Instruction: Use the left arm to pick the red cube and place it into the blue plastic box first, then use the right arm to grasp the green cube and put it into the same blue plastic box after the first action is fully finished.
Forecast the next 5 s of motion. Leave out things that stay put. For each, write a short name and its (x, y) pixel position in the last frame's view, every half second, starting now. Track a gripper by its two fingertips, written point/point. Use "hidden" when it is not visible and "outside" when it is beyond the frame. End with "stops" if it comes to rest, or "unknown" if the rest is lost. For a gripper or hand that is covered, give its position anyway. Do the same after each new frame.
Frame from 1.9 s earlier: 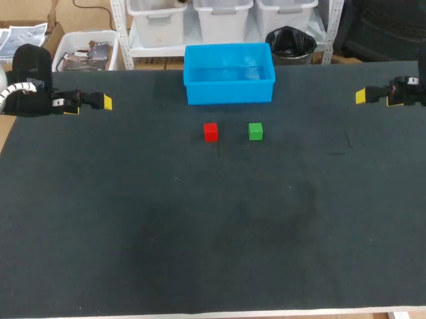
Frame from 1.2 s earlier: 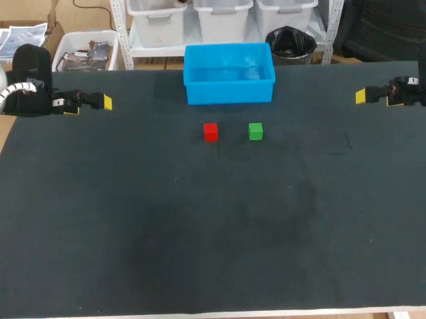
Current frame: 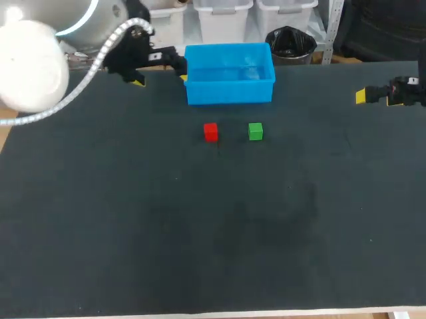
robot's left gripper: (143, 82)/(182, 78) (149, 76)/(191, 74) (150, 84)/(192, 82) (166, 85)/(207, 82) (173, 86)/(213, 84) (173, 96)/(212, 94) (182, 116)/(219, 114) (186, 127)/(222, 126) (188, 132)/(223, 131) (188, 137)/(223, 135) (194, 139)/(215, 137)

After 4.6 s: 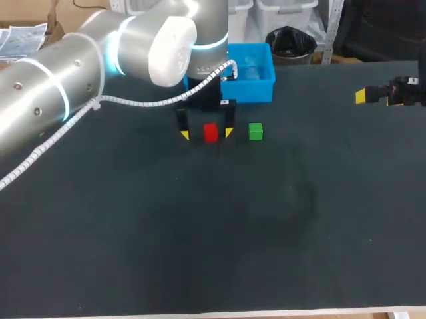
red cube: (211, 132) (208, 133) (210, 122) (208, 97) (203, 71) (204, 53) (208, 41) (207, 47) (217, 81) (231, 83) (231, 83)
robot's left gripper: (187, 138)/(222, 136) (198, 139)/(213, 138) (203, 127)/(216, 126) (199, 100)/(212, 99) (196, 76)/(208, 74) (199, 56)/(211, 52) (204, 47)/(216, 42) (204, 53)/(214, 48) (199, 60)/(218, 51) (195, 58)/(225, 46) (191, 60)/(223, 52)

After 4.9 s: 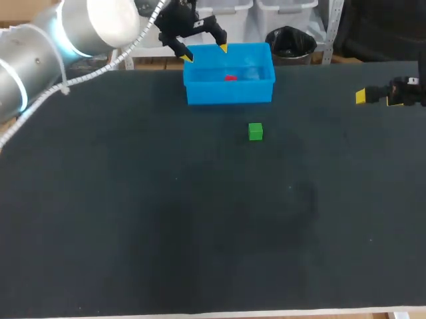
robot's left gripper: (192, 60)/(223, 51) (188, 70)/(220, 62) (186, 73)/(219, 65) (183, 64)/(212, 68) (173, 75)/(191, 88) (163, 88)/(177, 100) (161, 91)/(176, 103) stops
robot's right gripper: (358, 99)/(388, 101) (358, 99)/(388, 101) (358, 99)/(388, 101) (358, 99)/(388, 101) (358, 99)/(388, 101) (358, 99)/(388, 101) (358, 99)/(388, 101) (348, 102)/(379, 102) (305, 92)/(340, 88) (301, 90)/(338, 84) (296, 99)/(334, 92)

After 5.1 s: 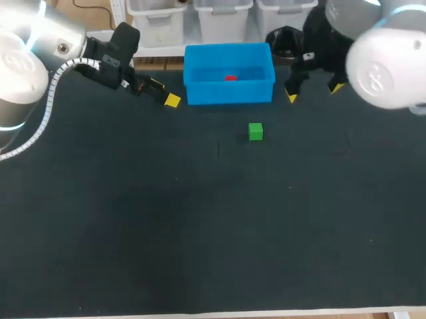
robot's right gripper: (292, 98)/(329, 89) (269, 84)/(307, 76) (259, 78)/(297, 70) (257, 77)/(295, 70) (243, 102)/(282, 94) (237, 112)/(277, 107) (224, 122)/(262, 115) (228, 123)/(265, 116) (235, 126)/(272, 119) (239, 131)/(274, 124) (239, 132)/(274, 124)

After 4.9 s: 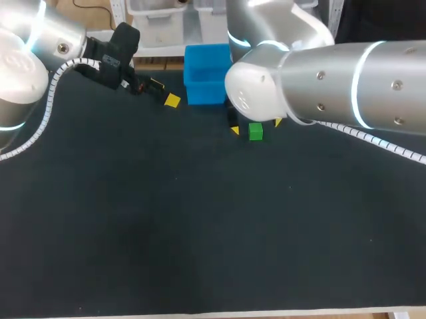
green cube: (256, 132) (256, 132) (257, 131) (260, 124) (259, 98) (258, 71) (258, 46) (258, 33) (253, 27) (251, 35) (251, 46)
robot's right gripper: (239, 132)/(274, 124) (239, 134)/(273, 127) (249, 136)/(266, 133) (254, 129)/(266, 127) (252, 105)/(265, 103) (247, 84)/(261, 81) (249, 51)/(261, 48) (248, 35)/(259, 33) (243, 30)/(252, 28) (241, 38)/(250, 36) (240, 52)/(248, 49)

